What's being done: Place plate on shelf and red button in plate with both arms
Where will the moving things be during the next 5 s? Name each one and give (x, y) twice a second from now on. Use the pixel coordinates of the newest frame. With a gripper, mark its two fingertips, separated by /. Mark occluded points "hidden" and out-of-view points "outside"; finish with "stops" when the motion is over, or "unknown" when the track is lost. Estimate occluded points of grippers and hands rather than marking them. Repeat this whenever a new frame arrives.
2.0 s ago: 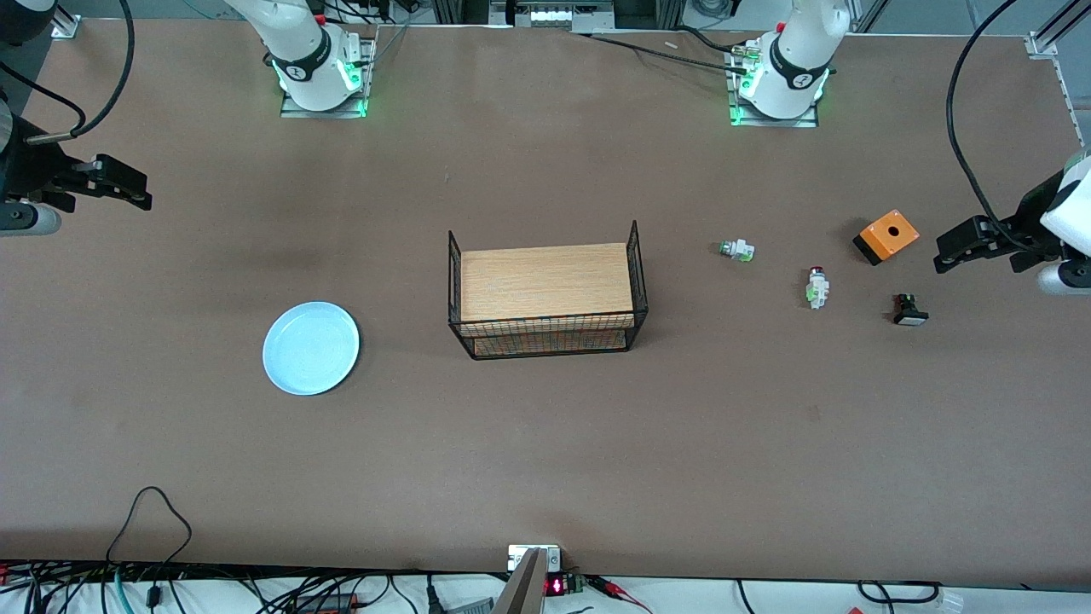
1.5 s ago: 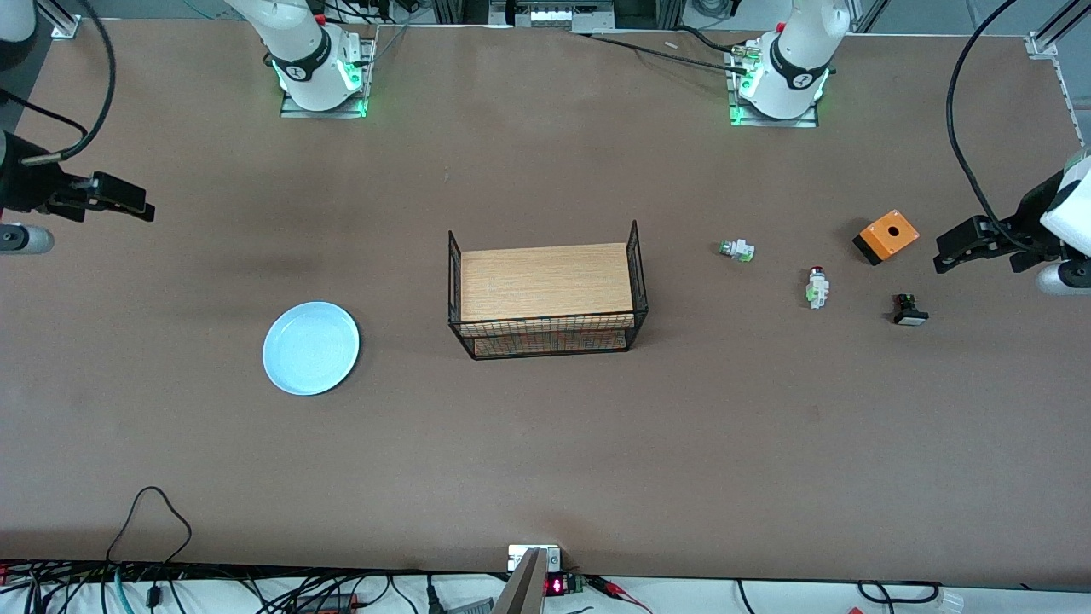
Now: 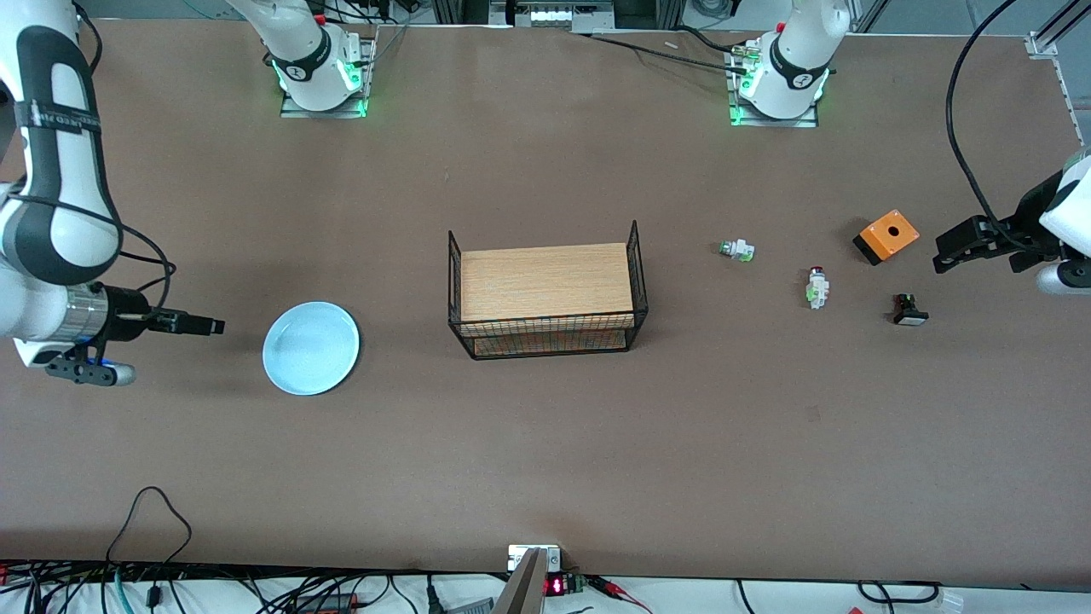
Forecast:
light blue plate: (310, 348) (310, 348) (310, 348) (309, 347) (303, 345) (298, 343) (289, 333) (265, 280) (282, 237) (381, 202) (453, 198)
robot's left gripper: (938, 267)/(1008, 267) (938, 267)/(1008, 267) (937, 265)/(1007, 264) (940, 272)/(1008, 271) (937, 273)/(1005, 272) (917, 270)/(982, 270) (881, 274)/(938, 272) (848, 298)/(897, 295) (817, 299)/(862, 297) (800, 290)/(842, 288) (792, 291)/(832, 290)
robot's right gripper: (179, 320)/(220, 328) (218, 345)/(257, 352) (238, 360)/(276, 367) (253, 365)/(283, 371) (269, 365)/(275, 366) (271, 357)/(271, 358) (245, 322)/(246, 322) (217, 270)/(217, 270) (219, 221)/(220, 221) (321, 184)/(322, 184) (397, 172)/(398, 172)

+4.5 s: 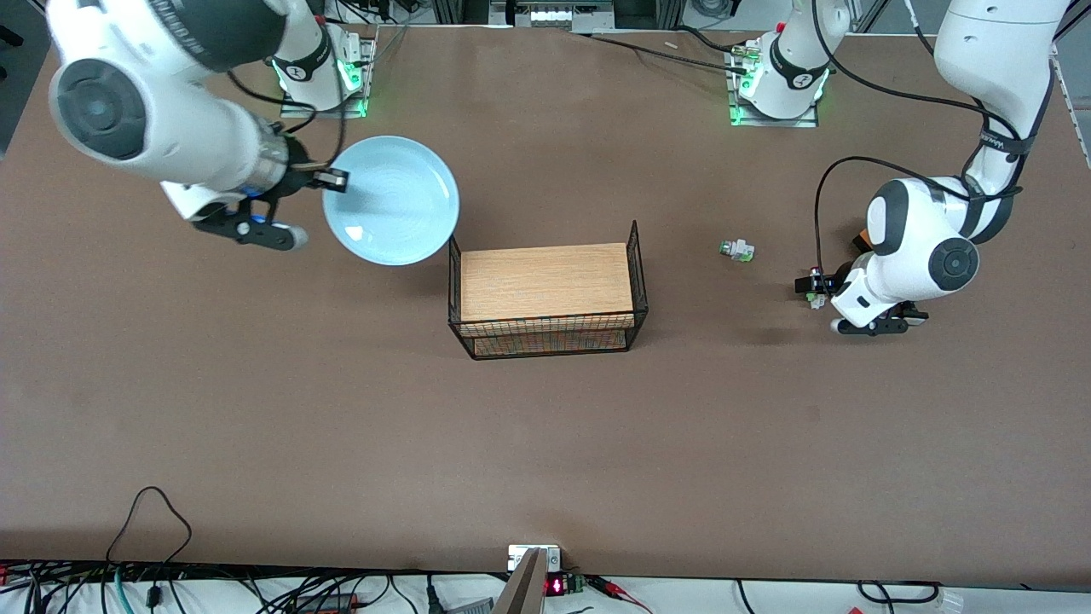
light blue plate: (390, 200) (458, 198) (513, 218) (542, 239) (550, 249) (559, 262) stops
red button with white body: (817, 288) (817, 288) (817, 288) (834, 279) (863, 277) (879, 273) (877, 268) (861, 259) (837, 254) hidden hidden
robot's left gripper: (799, 290)/(841, 289) (792, 291)/(832, 290) (804, 287)/(819, 287) (821, 277)/(837, 277) (852, 274)/(870, 274) (863, 268)/(882, 269) (863, 261)/(883, 262) (842, 254)/(863, 256) (808, 246)/(829, 249) (733, 223)/(753, 229) (642, 218)/(662, 221)
robot's right gripper: (328, 182)/(329, 182) (402, 172)/(403, 172) (464, 189)/(465, 189) (497, 209)/(498, 210) (506, 222)/(507, 222) (512, 237)/(513, 237) (503, 235)/(521, 245) (498, 227)/(538, 247) (454, 209)/(508, 230) (322, 227)/(385, 240) (168, 254)/(235, 259)

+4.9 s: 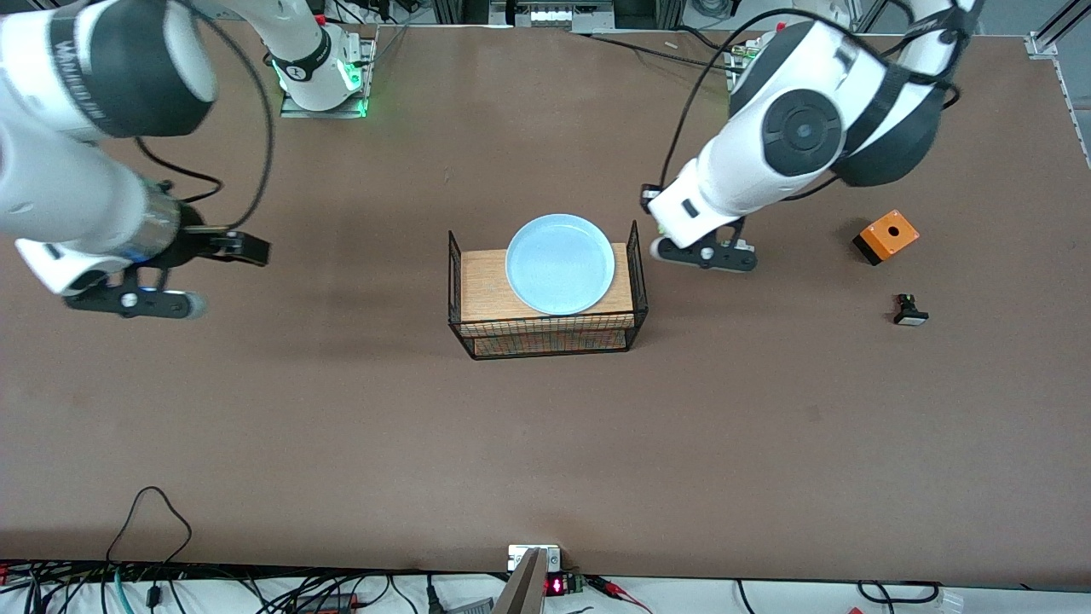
robot's left gripper: (654, 215)/(674, 218) (600, 234)/(619, 237) (572, 251)/(591, 254) (558, 251)/(576, 255) (554, 259)/(588, 265) (551, 262)/(606, 272) (699, 281)/(759, 276) (828, 302)/(890, 288) (861, 297)/(926, 291) (892, 291)/(957, 291) (902, 276)/(967, 274)
robot's right gripper: (189, 252)/(255, 259) (90, 256)/(158, 258) (84, 258)/(151, 256) (79, 253)/(147, 250) (85, 218)/(152, 214) (97, 196)/(162, 191) (88, 211)/(157, 204) (80, 211)/(150, 205) stops

